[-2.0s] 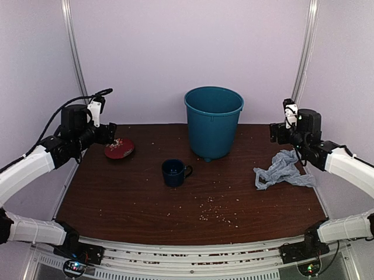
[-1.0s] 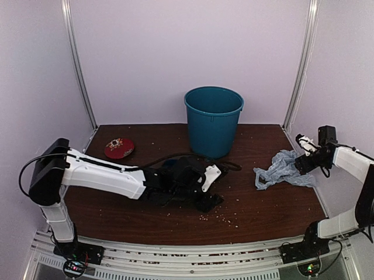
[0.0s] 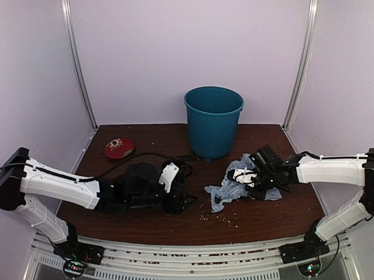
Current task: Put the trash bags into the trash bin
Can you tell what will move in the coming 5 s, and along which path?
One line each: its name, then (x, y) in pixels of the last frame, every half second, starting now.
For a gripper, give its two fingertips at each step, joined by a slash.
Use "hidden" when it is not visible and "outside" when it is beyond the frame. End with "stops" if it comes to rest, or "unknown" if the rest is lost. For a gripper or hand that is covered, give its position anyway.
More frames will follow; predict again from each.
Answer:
pale blue plastic bag: (240, 184) (235, 186) (236, 186) (236, 185) (236, 185) (236, 185) (240, 174) (274, 89) (264, 155) (261, 123) (262, 109)
left gripper: (195, 200)/(193, 195) (197, 205)/(195, 200) (209, 201)/(206, 196) (210, 201)/(207, 195) (210, 200)/(208, 197) (209, 199)/(208, 197) (216, 186)/(214, 184) (220, 117)/(219, 115) (218, 178)/(216, 175) (227, 126)/(226, 124) (218, 146)/(216, 144)
right gripper: (244, 190)/(247, 187) (245, 191)/(249, 188) (272, 187)/(278, 183) (269, 197)/(275, 192) (269, 193)/(275, 189) (263, 202)/(271, 201) (271, 175)/(273, 174) (309, 111)/(311, 109) (301, 142)/(302, 140) (302, 116)/(303, 114) (310, 114)/(312, 112)

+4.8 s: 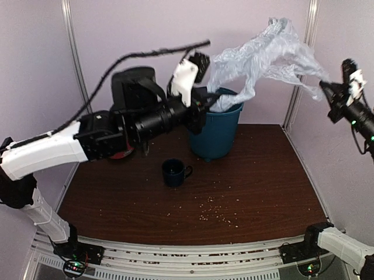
pale blue plastic bag: (266, 60) (260, 165) (274, 110) (282, 35) (254, 183) (267, 128) (270, 136) (265, 173) (267, 154) (280, 117) (272, 165)
left gripper: (220, 96)/(218, 94) (220, 199)/(218, 197) (242, 124)/(241, 122) (234, 42)/(233, 39) (219, 222)/(217, 219) (250, 116)/(248, 114) (241, 150)/(239, 148) (231, 188)/(229, 186) (252, 133)/(250, 131) (245, 155)/(243, 153) (235, 177)/(233, 175)
right gripper: (320, 85)/(321, 82) (299, 144)/(300, 142) (310, 90)/(312, 88) (340, 41)/(342, 39) (299, 180)/(301, 178) (303, 105)/(305, 103) (297, 135)/(299, 132) (295, 171)/(297, 169) (295, 129)/(297, 127) (294, 148)/(296, 146) (294, 155)/(296, 153)

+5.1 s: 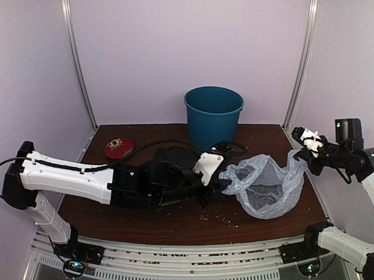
pale blue plastic bag: (267, 186) (256, 194) (255, 183) (255, 181) (255, 181) (257, 178) (264, 168) (278, 86) (264, 125) (269, 159) (289, 99)
left gripper: (231, 183)/(230, 180) (202, 197)/(188, 196) (236, 244)/(229, 235) (241, 234)/(233, 227) (241, 233)/(236, 228) (243, 227)/(240, 223) (249, 205)/(246, 203) (246, 68)/(245, 65) (224, 170)/(223, 168) (243, 145)/(242, 143) (268, 60)/(266, 57)
right gripper: (295, 156)/(296, 153) (290, 152)/(292, 149) (291, 152)/(293, 150) (291, 152)/(293, 150) (291, 152)/(293, 150) (292, 148)/(294, 145) (296, 136)/(297, 133) (332, 56)/(334, 54) (304, 150)/(306, 148) (311, 133)/(313, 131) (317, 64)/(319, 61)

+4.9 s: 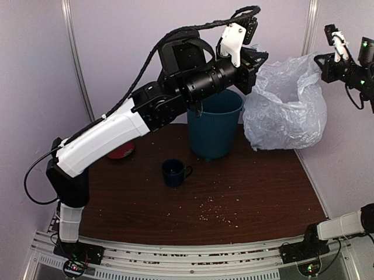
pale blue plastic bag: (284, 105) (318, 60) (284, 139) (279, 160) (284, 163) (289, 165) (286, 168) (287, 169) stops
left gripper: (268, 57)/(267, 54) (263, 84)/(261, 81) (254, 161)/(253, 158) (230, 142)/(224, 139) (205, 107)/(196, 103) (192, 95)/(187, 90) (194, 97)/(189, 92) (196, 101)/(191, 94) (198, 101)/(193, 95) (196, 104)/(192, 100) (188, 112)/(186, 110)
right gripper: (314, 59)/(316, 57) (340, 94)/(342, 92) (319, 138)/(321, 136) (317, 135)/(319, 133) (318, 129)/(320, 127) (318, 134)/(320, 131) stops

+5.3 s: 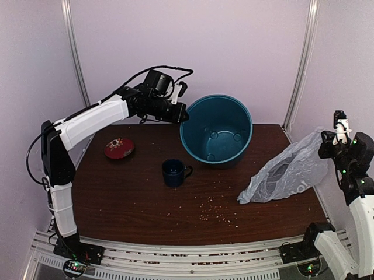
pale blue plastic bag: (288, 170) (289, 171) (290, 171) (290, 171) (291, 171) (302, 151) (316, 125) (321, 118) (327, 126) (330, 131) (327, 131)
teal trash bin: (216, 131) (213, 140) (204, 151) (205, 165) (215, 169) (216, 171) stops
left gripper: (189, 118)/(186, 116) (185, 121)/(182, 119) (175, 125)/(173, 124) (178, 134)/(175, 132) (189, 131)/(184, 127) (196, 126)/(188, 118) (203, 120)/(189, 108) (274, 185)/(259, 164) (279, 182)/(267, 164) (282, 174)/(272, 159) (279, 163)/(272, 154)
right gripper: (321, 134)/(323, 132) (323, 134)/(325, 132) (323, 134)/(326, 132) (324, 134)/(326, 132) (325, 134)/(327, 132) (336, 110)/(338, 108) (351, 79)/(353, 76) (357, 71)/(359, 69) (363, 71)/(365, 68) (366, 70)/(369, 68) (361, 70)/(363, 67)

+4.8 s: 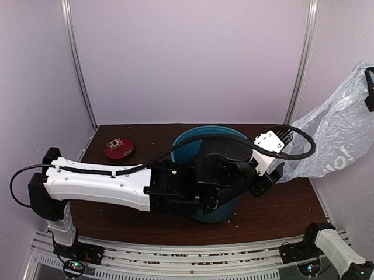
pale blue plastic bag: (330, 132) (320, 130) (295, 113) (269, 95) (245, 100) (226, 111) (215, 113) (208, 114) (200, 122) (211, 122) (229, 136)
left gripper: (284, 165)/(273, 154) (271, 158)/(268, 154) (240, 116)/(238, 113) (210, 75)/(208, 72) (191, 60)/(190, 58) (179, 54)/(178, 51) (161, 69)/(160, 66) (140, 71)/(138, 68) (159, 87)/(158, 84) (197, 70)/(196, 68) (240, 99)/(239, 95)
right gripper: (365, 71)/(367, 69) (354, 67)/(357, 65) (340, 60)/(342, 58) (326, 54)/(328, 51) (293, 56)/(295, 53) (255, 62)/(257, 60) (241, 64)/(243, 61) (239, 60)/(241, 56) (233, 66)/(236, 63) (255, 78)/(258, 74) (269, 84)/(271, 80)

